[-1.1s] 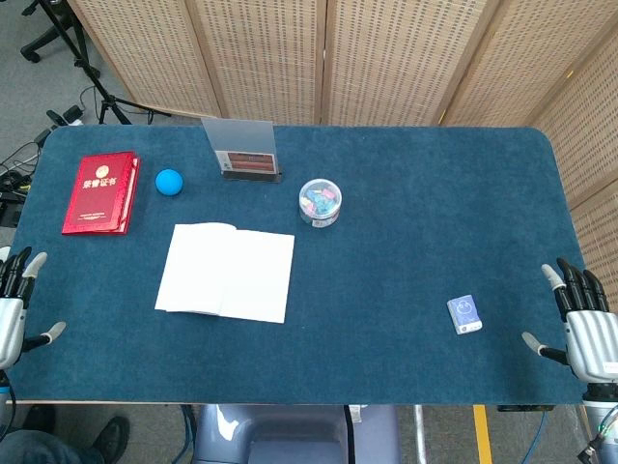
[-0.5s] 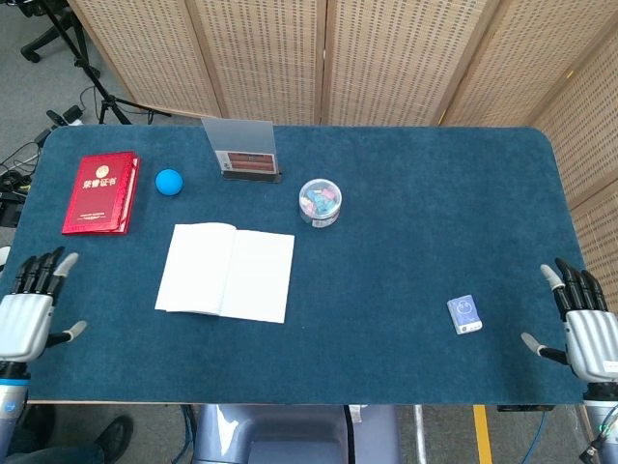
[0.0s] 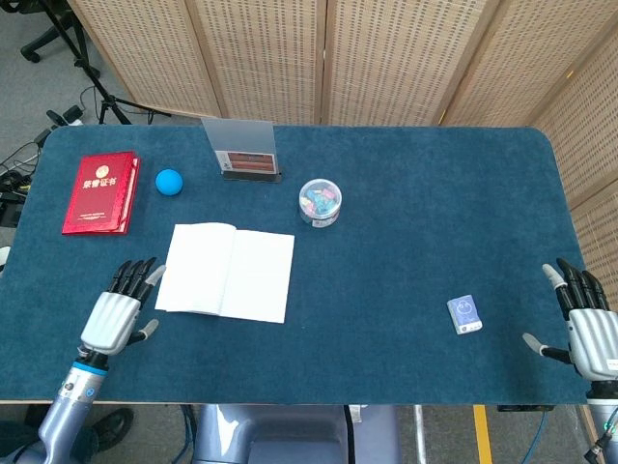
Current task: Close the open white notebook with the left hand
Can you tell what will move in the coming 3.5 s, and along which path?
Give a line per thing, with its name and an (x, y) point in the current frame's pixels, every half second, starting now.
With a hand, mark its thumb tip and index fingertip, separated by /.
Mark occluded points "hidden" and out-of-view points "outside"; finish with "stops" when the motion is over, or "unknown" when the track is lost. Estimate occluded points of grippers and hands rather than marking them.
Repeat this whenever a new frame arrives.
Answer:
white notebook: (226, 272) (226, 272) (226, 272) (228, 270) (223, 260) (233, 258) (265, 268) (276, 271)
left robot hand: (156, 322)/(164, 267) (188, 321)/(200, 270) (196, 317)/(207, 266) (198, 313)/(206, 261) (187, 294)/(203, 257) (203, 291)/(230, 268) (254, 303)/(282, 306) (276, 303)/(304, 294)

